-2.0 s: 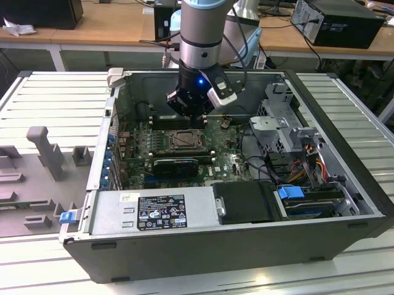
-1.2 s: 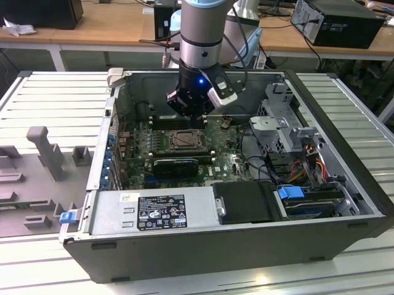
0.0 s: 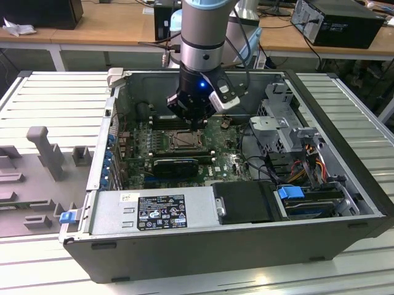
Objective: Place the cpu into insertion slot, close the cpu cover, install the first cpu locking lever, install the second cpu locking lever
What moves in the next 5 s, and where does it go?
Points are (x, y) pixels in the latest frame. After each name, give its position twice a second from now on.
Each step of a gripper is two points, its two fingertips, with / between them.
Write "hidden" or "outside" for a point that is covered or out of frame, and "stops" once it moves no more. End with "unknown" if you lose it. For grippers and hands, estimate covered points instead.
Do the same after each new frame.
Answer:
gripper: (193, 130)/(193, 130) (193, 133)/(193, 133) (193, 142)/(193, 142) (188, 143)/(188, 143) (183, 145)/(182, 145) (180, 147)/(180, 147) (177, 148)/(176, 148) (174, 149)/(174, 149) (171, 149)/(170, 149) stops

